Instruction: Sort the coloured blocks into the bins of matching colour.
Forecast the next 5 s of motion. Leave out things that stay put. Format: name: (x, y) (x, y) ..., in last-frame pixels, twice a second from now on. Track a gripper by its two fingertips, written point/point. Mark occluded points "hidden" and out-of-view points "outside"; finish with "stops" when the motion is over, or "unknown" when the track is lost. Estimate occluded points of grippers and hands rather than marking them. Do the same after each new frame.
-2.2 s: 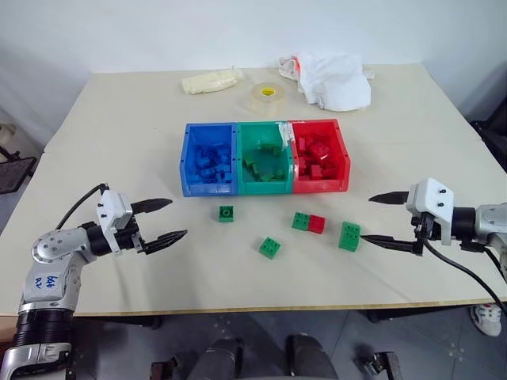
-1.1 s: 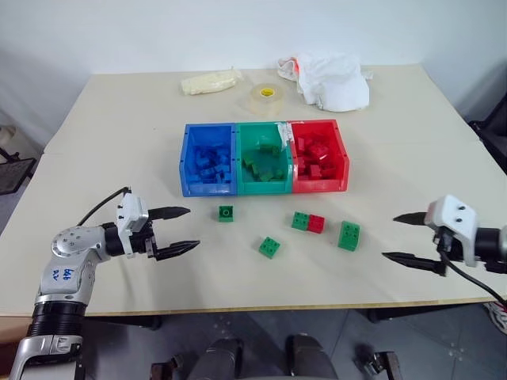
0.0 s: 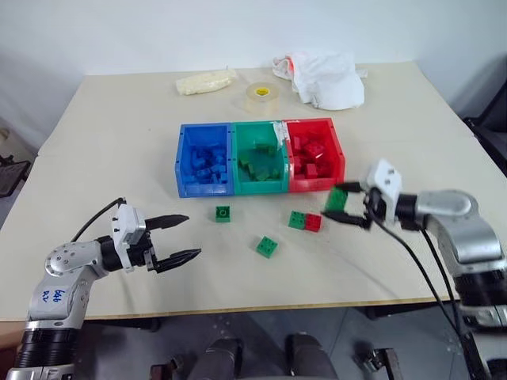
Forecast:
large green block: (336, 200) (286, 163) (261, 156) (264, 157) (263, 157) (264, 157) (262, 157) (261, 157) (261, 156) (265, 156) (266, 157)
red block: (313, 222) (309, 222) (308, 222) (310, 222) (310, 222) (311, 222) (312, 204) (316, 157) (308, 158) (310, 171) (311, 172)
left gripper: (189, 218)/(201, 250) (190, 215)/(203, 246) (193, 211)/(206, 243) (197, 211)/(209, 243) (196, 213)/(207, 245) (194, 215)/(206, 248) (192, 220)/(203, 255) (191, 222)/(198, 261) (195, 220)/(202, 259) (195, 222)/(200, 260) (192, 223)/(197, 260)
right gripper: (333, 185)/(320, 212) (288, 139)/(273, 167) (285, 148)/(272, 179) (346, 196)/(339, 231) (367, 212)/(358, 244) (321, 208)/(315, 234) (312, 196)/(305, 214) (320, 149)/(308, 167) (314, 130)/(300, 156) (346, 179)/(337, 213) (360, 210)/(356, 246)

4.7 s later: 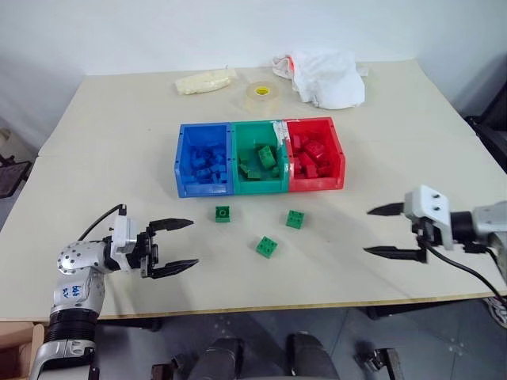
small green block: (295, 219) (294, 219) (296, 220) (292, 218) (285, 192) (257, 161) (244, 158) stops
left gripper: (194, 222)/(199, 260) (191, 224)/(197, 261) (190, 227)/(197, 265) (186, 223)/(196, 262) (182, 218)/(191, 258) (180, 212)/(189, 253) (182, 209)/(190, 250) (182, 212)/(189, 251) (181, 217)/(189, 256) (180, 224)/(189, 263) (180, 226)/(189, 265)
right gripper: (367, 212)/(363, 249) (355, 209)/(351, 245) (314, 203)/(311, 236) (290, 206)/(287, 228) (286, 182)/(279, 201) (256, 141)/(244, 169) (262, 140)/(253, 174) (340, 201)/(338, 237) (320, 220)/(322, 256) (273, 225)/(276, 260) (251, 231)/(254, 255)

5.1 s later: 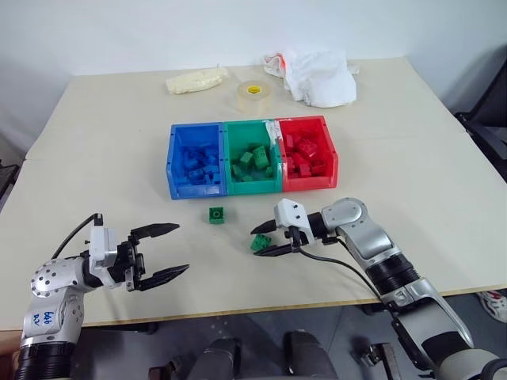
large green block: (261, 157) (260, 157) (256, 155) (257, 155) (264, 155) (269, 155) stops
red block: (304, 170) hidden hidden (301, 170) (308, 171) (314, 172) stops
small green block: (246, 158) (246, 158) (242, 158) (243, 158) (250, 158) (255, 158) (256, 158) (258, 158) (258, 158) (258, 158) (252, 158)
small green block: (261, 243) (257, 163) (253, 171) (254, 171) (261, 171) (266, 172) stops
small green block: (216, 215) (216, 215) (213, 216) (214, 216) (220, 215) (224, 214) (225, 214) (227, 213) (231, 206) (255, 133) (252, 145)
left gripper: (180, 226)/(189, 264) (181, 218)/(192, 257) (174, 221)/(188, 258) (153, 232)/(177, 265) (112, 264)/(146, 292) (158, 238)/(183, 267) (205, 206)/(222, 234) (231, 200)/(242, 225) (233, 197)/(244, 211) (258, 122)/(271, 140) (242, 132)/(257, 163)
right gripper: (250, 233)/(253, 253) (250, 150)/(243, 171) (271, 142)/(261, 175) (311, 177)/(309, 211) (335, 188)/(335, 221) (332, 193)/(332, 227) (338, 196)/(336, 233) (341, 189)/(335, 226) (350, 188)/(340, 225) (372, 170)/(352, 202) (366, 171)/(348, 206)

